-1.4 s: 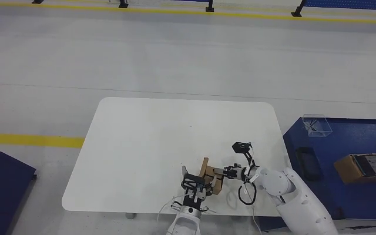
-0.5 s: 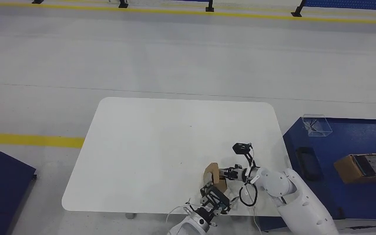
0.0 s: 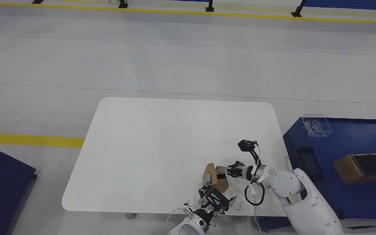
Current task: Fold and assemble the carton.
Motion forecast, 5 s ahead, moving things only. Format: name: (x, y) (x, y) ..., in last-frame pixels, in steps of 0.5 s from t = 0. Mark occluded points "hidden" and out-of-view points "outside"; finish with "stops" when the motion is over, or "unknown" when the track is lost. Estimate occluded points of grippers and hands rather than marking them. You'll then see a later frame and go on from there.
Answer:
small brown cardboard carton: (216, 180) (215, 180) (214, 181) (213, 182) (211, 184) (210, 186) (210, 186) (208, 186) (206, 186) stops
robot's left gripper: (222, 188) (219, 186) (222, 185) (225, 186) (226, 190) (226, 191) (226, 191) (226, 190) (226, 190) (224, 187) (198, 169)
robot's right gripper: (228, 168) (238, 162) (241, 168) (233, 174) (231, 175) (231, 174) (233, 170) (230, 175) (228, 176) (227, 175) (228, 172)

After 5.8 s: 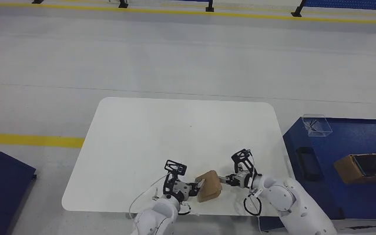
robot's left gripper: (190, 177) (196, 178) (197, 176) (196, 189) (204, 188) stops
robot's right gripper: (227, 174) (227, 174) (228, 173) (229, 173) (228, 176) (230, 172) (238, 173) (235, 176) (233, 177) stops

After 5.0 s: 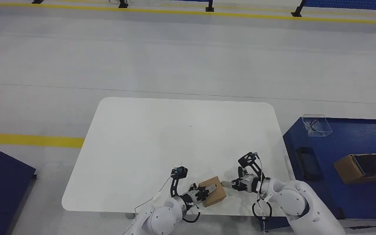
small brown cardboard carton: (212, 192) (211, 191) (211, 190) (212, 190) (210, 184) (206, 170) (202, 156) (201, 150) stops
robot's left gripper: (205, 188) (204, 186) (211, 193) (207, 196) (208, 191) (205, 176) (188, 157) (206, 145) stops
robot's right gripper: (232, 178) (232, 181) (238, 167) (240, 164) (241, 164) (250, 153) (252, 155) (250, 159) (251, 161) stops

